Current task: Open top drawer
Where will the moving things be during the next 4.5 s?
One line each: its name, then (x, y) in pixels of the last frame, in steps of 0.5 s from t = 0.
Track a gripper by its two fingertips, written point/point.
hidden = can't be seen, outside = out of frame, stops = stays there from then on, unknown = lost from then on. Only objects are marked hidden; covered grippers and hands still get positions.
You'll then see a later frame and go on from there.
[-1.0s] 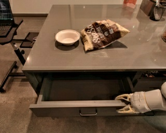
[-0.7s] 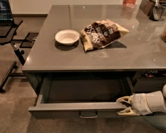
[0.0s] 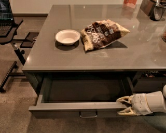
gray drawer with metal handle: (85, 95) (85, 95) (85, 95) (85, 95) (85, 96) (85, 99) (85, 99) (85, 100) stops
white robot gripper: (116, 101)/(117, 113) (116, 101)/(117, 113) (117, 98)/(121, 120) (118, 96)/(123, 126) (118, 99)/(120, 119) (120, 105)/(122, 119) (121, 106)/(122, 119) (121, 107)/(122, 120) (121, 108)/(122, 122) (121, 108)/(122, 122)

